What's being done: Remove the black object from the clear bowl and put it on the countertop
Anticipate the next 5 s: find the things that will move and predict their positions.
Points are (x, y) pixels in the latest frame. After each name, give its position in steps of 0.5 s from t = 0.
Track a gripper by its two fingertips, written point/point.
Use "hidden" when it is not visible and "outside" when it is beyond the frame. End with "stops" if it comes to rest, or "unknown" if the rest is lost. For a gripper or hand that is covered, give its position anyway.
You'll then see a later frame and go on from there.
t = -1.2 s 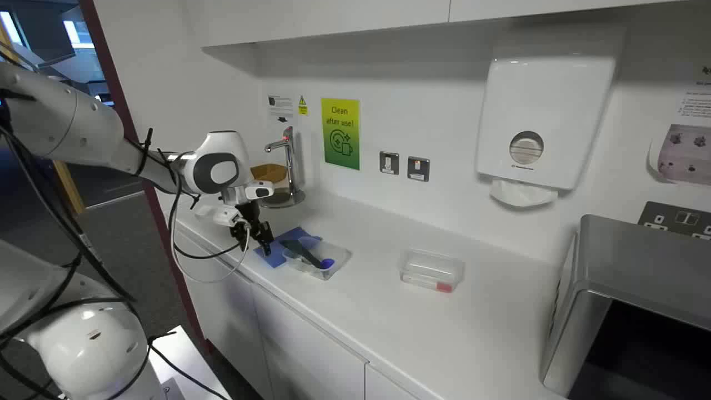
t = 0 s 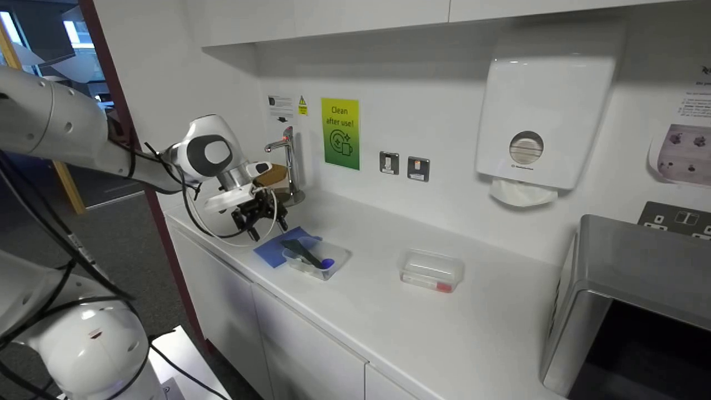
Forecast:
gripper: (286, 232)/(260, 240) (286, 222)/(259, 234) (289, 227)/(262, 241) (295, 230)/(268, 246) (307, 225)/(281, 243) (307, 226)/(281, 244) (307, 231)/(281, 248) (317, 233)/(292, 251) (323, 230)/(300, 248) (321, 237)/(308, 248) (317, 242)/(315, 243)

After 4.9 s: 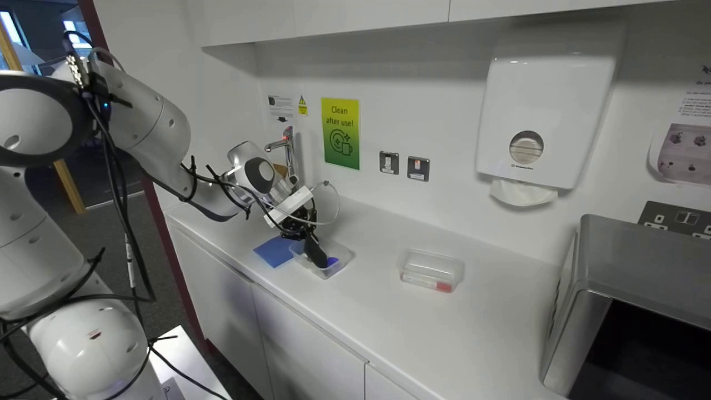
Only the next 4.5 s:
black flat object: (314, 251) (318, 241) (342, 223) (372, 215) (367, 227) (354, 236) (352, 240) stops
gripper: (317, 243)/(315, 244) (318, 231)/(317, 232) (335, 212)/(334, 213) (378, 199)/(377, 201) (367, 221)/(366, 222) (361, 220)/(353, 227) (355, 215)/(336, 228) (328, 213)/(306, 222) (299, 217)/(274, 223) (276, 212)/(248, 217)

